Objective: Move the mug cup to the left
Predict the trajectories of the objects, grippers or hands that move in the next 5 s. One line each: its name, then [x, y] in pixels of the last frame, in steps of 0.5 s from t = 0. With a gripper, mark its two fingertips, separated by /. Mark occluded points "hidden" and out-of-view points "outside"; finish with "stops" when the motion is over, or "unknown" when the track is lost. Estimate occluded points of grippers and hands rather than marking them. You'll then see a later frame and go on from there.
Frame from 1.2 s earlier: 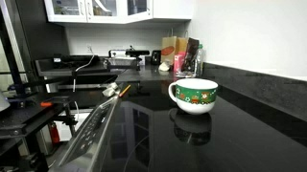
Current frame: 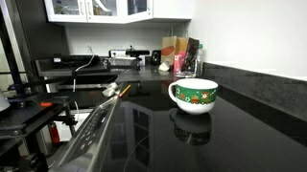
green and white mug: [195, 96] [195, 96] [195, 96] [195, 96] [195, 96] [195, 96] [195, 96] [196, 95] [197, 95] [195, 93] [183, 88]
gripper: outside [105, 15]/[122, 20] [134, 31]/[148, 33] [135, 31]/[149, 32] [165, 44]/[178, 43] [183, 78]/[199, 75] [177, 92]/[195, 88] [176, 101]/[190, 98] [186, 100]/[190, 99] [185, 95]/[187, 95] [163, 84]/[164, 83]

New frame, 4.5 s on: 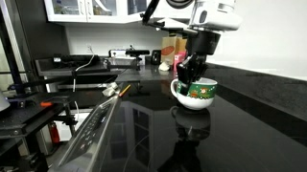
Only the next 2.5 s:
green and white mug: [195, 93] [182, 87] [169, 82] [158, 78] stops
gripper: [184, 95]/[186, 94] [161, 84]/[163, 83] [154, 83]/[155, 82] [155, 80]/[156, 80] [155, 77]/[159, 73] [154, 51]/[160, 48]

